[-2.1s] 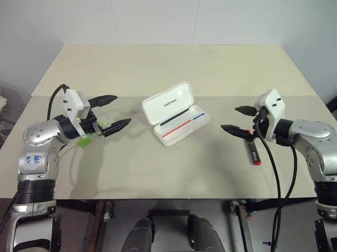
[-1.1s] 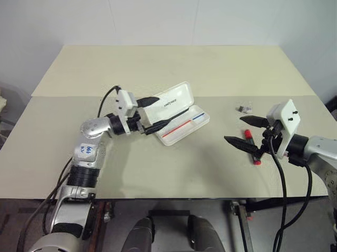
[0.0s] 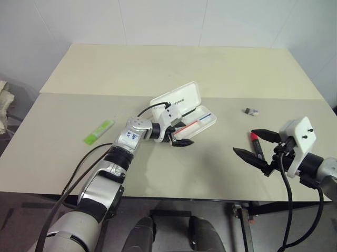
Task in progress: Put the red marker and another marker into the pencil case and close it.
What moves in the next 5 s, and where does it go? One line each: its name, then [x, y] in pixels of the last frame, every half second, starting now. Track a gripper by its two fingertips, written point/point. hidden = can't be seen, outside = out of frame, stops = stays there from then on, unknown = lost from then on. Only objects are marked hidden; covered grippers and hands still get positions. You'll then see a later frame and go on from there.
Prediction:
white pencil case: [182, 113] [182, 113] [182, 113] [176, 113] [174, 116] [177, 133] [181, 141] [181, 135] [180, 131] stops
red-capped black marker: [259, 150] [258, 149] [258, 149] [250, 147] stops
green highlighter: [99, 132] [98, 132] [98, 132] [93, 136] [92, 136] [95, 134] [95, 134] [95, 134] [95, 134] [95, 134] hidden
small grey eraser: [252, 112] [250, 112] [250, 112] [242, 111] stops
left gripper: [186, 125]/[194, 142] [193, 127]/[200, 145] [193, 132]/[199, 151] [186, 131]/[188, 137] [177, 135]/[179, 139] [175, 156]/[177, 160] [177, 164]/[177, 171] [181, 153]/[180, 175] [184, 151]/[184, 178] [186, 129]/[190, 157] [186, 100]/[194, 127]
right gripper: [251, 131]/[233, 149] [258, 133]/[239, 151] [259, 131]/[240, 149] [260, 131]/[241, 149] [262, 132]/[244, 152] [256, 144]/[245, 168] [257, 144]/[245, 168] [257, 143]/[245, 166] [256, 142]/[244, 165] [256, 139]/[245, 162] [254, 139]/[242, 159]

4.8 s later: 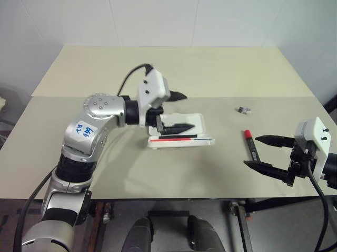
white pencil case: [180, 131] [179, 131] [178, 131] [176, 131] [175, 131] [175, 131] [175, 131] [172, 130] [172, 132] stops
red-capped black marker: [252, 148] [251, 147] [250, 146] [247, 145] [245, 146] [251, 127] [216, 112] [186, 119] [177, 138] [172, 142] [168, 146]
small grey eraser: [244, 110] [243, 110] [242, 110] [240, 109] [239, 110] [239, 109] hidden hidden [235, 108] stops
left gripper: [187, 97]/[195, 125] [184, 103]/[193, 131] [181, 110]/[191, 136] [180, 122]/[186, 149] [177, 126]/[178, 156] [173, 121]/[175, 152] [164, 114]/[170, 144] [163, 113]/[171, 144] [158, 110]/[166, 140] stops
right gripper: [255, 139]/[243, 161] [252, 140]/[241, 156] [250, 141]/[239, 150] [247, 141]/[237, 147] [243, 143]/[236, 147] [249, 127]/[246, 131] [216, 111]/[213, 117] [186, 115]/[184, 122] [177, 134]/[176, 141] [173, 138]/[172, 144] [169, 142]/[168, 147]

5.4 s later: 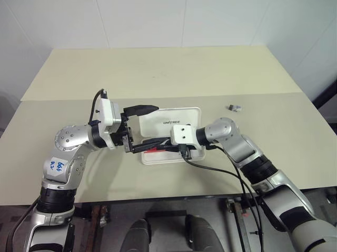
white pencil case: [172, 136] [172, 133] [173, 129] [173, 126] [176, 132] [178, 140] stops
red-capped black marker: [164, 149] [166, 143] [167, 137] [167, 132] [170, 140] [172, 148] stops
left gripper: [159, 108]/[164, 141] [154, 114]/[158, 145] [147, 118]/[153, 148] [141, 122]/[148, 150] [142, 121]/[149, 149] [143, 119]/[150, 147] [144, 118]/[151, 146] [144, 112]/[155, 139] [128, 105]/[143, 125] [103, 118]/[118, 128] [78, 132]/[92, 131]
right gripper: [165, 144]/[165, 150] [165, 140]/[165, 145] [166, 135]/[165, 140] [166, 131]/[166, 135] [169, 132]/[169, 144] [173, 132]/[174, 152] [170, 129]/[172, 153] [172, 113]/[172, 141] [181, 99]/[177, 129] [182, 107]/[179, 135] [183, 114]/[182, 141]

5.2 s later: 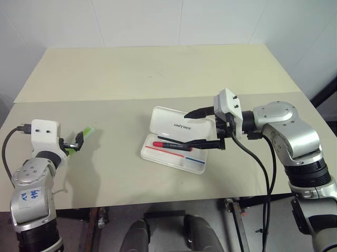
white pencil case: [179, 140] [180, 140] [182, 140] [183, 140] [181, 140] [181, 140] [182, 140] [182, 140] [182, 140] [183, 138] [185, 134]
red-capped black marker: [173, 146] [174, 146] [175, 146] [177, 146] [175, 146] [175, 146] [176, 146] [176, 146] [176, 146] [177, 144] [179, 140]
green highlighter: [80, 141] [80, 138] [81, 136] [82, 133] [125, 85] [164, 130] [172, 149] [167, 155] [167, 155] [169, 154] [170, 148]
left gripper: [68, 138]/[82, 132] [74, 137]/[86, 134] [77, 135]/[87, 134] [79, 133]/[88, 134] [122, 84]/[130, 91] [161, 124]/[161, 135] [172, 144]/[168, 154] [174, 142]/[165, 166] [179, 140]/[172, 163] [175, 141]/[171, 163] [177, 135]/[174, 156]
right gripper: [184, 117]/[183, 144] [186, 115]/[184, 142] [189, 113]/[186, 141] [192, 111]/[188, 139] [191, 111]/[186, 139] [198, 115]/[191, 142] [213, 119]/[202, 145] [214, 118]/[203, 144] [213, 116]/[203, 142] stops

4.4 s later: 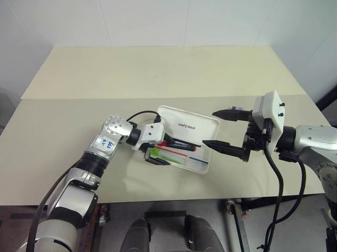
white pencil case: [182, 140] [185, 134] [184, 134] [184, 134] [183, 135] [179, 135] stops
red-capped black marker: [176, 145] [179, 141] [180, 139] [178, 139] [177, 139] [174, 139] stops
green highlighter: [168, 156] [171, 147] [170, 150] [169, 150] [168, 150] [164, 150] stops
small grey eraser: [237, 110] [237, 110] [237, 110] [236, 109] [235, 108] [232, 107] stops
left gripper: [175, 142]/[170, 164] [176, 134]/[173, 155] [181, 137]/[177, 161] [177, 106]/[176, 135] [177, 96]/[186, 122] [180, 86]/[185, 110] [178, 74]/[185, 97] [174, 70]/[182, 94] [168, 69]/[177, 92] stops
right gripper: [212, 114]/[202, 141] [212, 114]/[202, 141] [213, 114]/[203, 141] [232, 98]/[218, 119] [245, 92]/[230, 102] [238, 97]/[225, 107] [233, 99]/[220, 109] [235, 101]/[221, 108] [233, 106]/[216, 108] [235, 106]/[217, 107] [231, 106]/[223, 106]

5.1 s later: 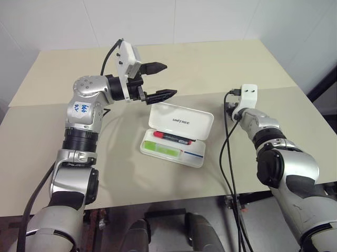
small grey eraser: [230, 106] [221, 91] [227, 70] [216, 97] [210, 129] [209, 151] [201, 150] [198, 154] [196, 157] [197, 160] [197, 160]
left gripper: [167, 67]/[177, 91] [170, 72]/[180, 97] [174, 76]/[183, 101] [178, 86]/[184, 111] [169, 103]/[171, 130] [153, 119]/[151, 147] [130, 122]/[128, 151] [132, 123]/[130, 151] [134, 122]/[133, 151] [136, 121]/[135, 150] [142, 110]/[143, 141]
right gripper: [231, 106]/[224, 106] [221, 90]/[213, 93] [222, 68]/[218, 73] [209, 94]/[206, 100] [205, 127]/[201, 132] [205, 148]/[200, 151] [197, 146]/[192, 151] [195, 150]/[190, 155] [194, 153]/[187, 158] [200, 143]/[180, 159] [199, 137]/[180, 149]

